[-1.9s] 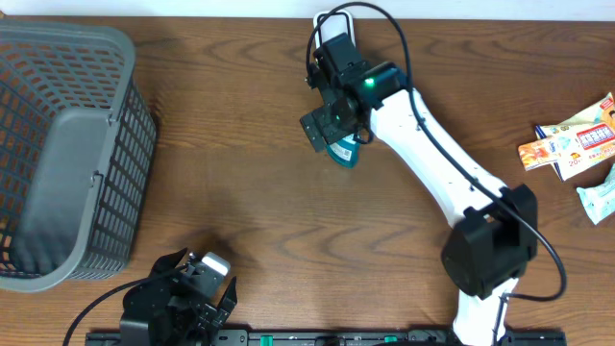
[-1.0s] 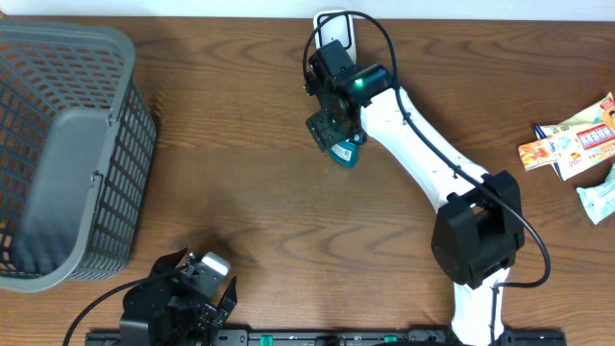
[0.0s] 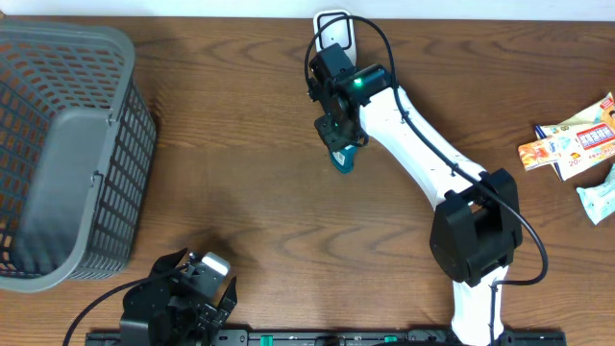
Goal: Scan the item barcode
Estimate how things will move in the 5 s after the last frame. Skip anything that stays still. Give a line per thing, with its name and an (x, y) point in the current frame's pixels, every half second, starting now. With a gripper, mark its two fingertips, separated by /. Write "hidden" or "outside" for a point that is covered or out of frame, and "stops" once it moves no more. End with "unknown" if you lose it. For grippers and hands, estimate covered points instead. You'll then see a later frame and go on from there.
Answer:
teal mouthwash bottle: (343, 147) (341, 148) (324, 167) (321, 161) (347, 160) (381, 130) (406, 85) (389, 40) (372, 20) (352, 24) (337, 26)
robot's right gripper: (333, 140)/(345, 133) (331, 141)/(342, 135) (313, 157)/(323, 152) (319, 145)/(326, 142) (336, 145)/(345, 142) (399, 110)/(414, 110) (399, 66)/(415, 64) (375, 28)/(389, 24) (357, 17)/(365, 11) (332, 15)/(338, 9) (314, 25)/(319, 18)

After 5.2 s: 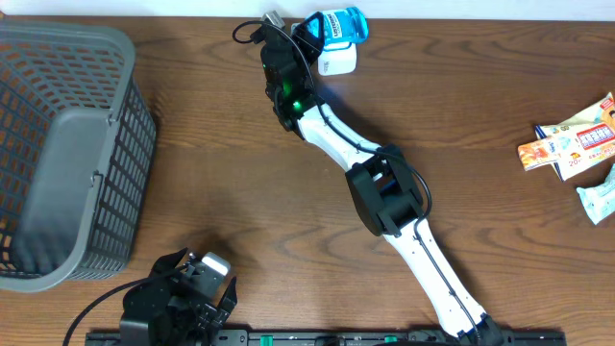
teal mouthwash bottle: (332, 28) (352, 31) (453, 45) (518, 70) (546, 96) (541, 106) (533, 107) stops
small orange packet: (539, 153) (539, 153) (539, 153) (539, 153) (538, 162) (534, 167) stops
robot's right gripper: (313, 24)/(319, 17) (343, 24)/(348, 18) (456, 30)/(462, 26) (514, 45)/(521, 42) (546, 81)/(556, 77) (550, 54)/(570, 68) (585, 12)/(609, 39) outside (369, 34)/outside (406, 109)/(465, 76) (465, 170)/(549, 152)

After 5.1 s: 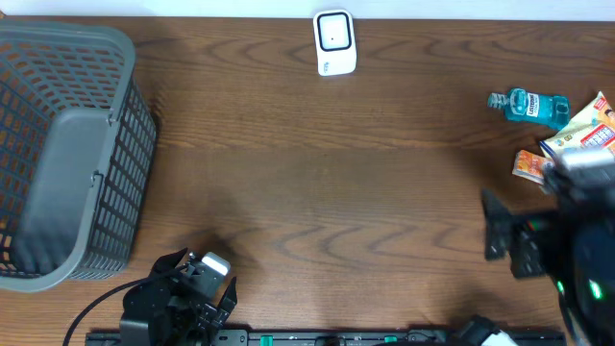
robot's right gripper: (482, 189)/(565, 178) (407, 165)/(464, 169) (406, 161)/(461, 168) (386, 181)/(438, 178) (409, 194)/(460, 196) (441, 189)/(486, 192) (446, 193)/(491, 198) (445, 194)/(493, 197) (445, 194)/(492, 197) (446, 194)/(497, 196) (445, 195)/(498, 195)

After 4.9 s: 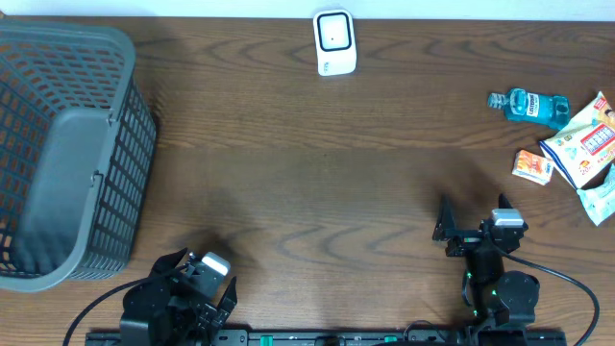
robot's left gripper: (187, 250)/(232, 278) (187, 250)/(232, 278) (190, 249)/(235, 278) (189, 204)/(239, 226) (174, 198)/(226, 205) (165, 195)/(217, 198) (161, 197)/(212, 196) (160, 197)/(212, 196) (154, 198)/(206, 195) stops

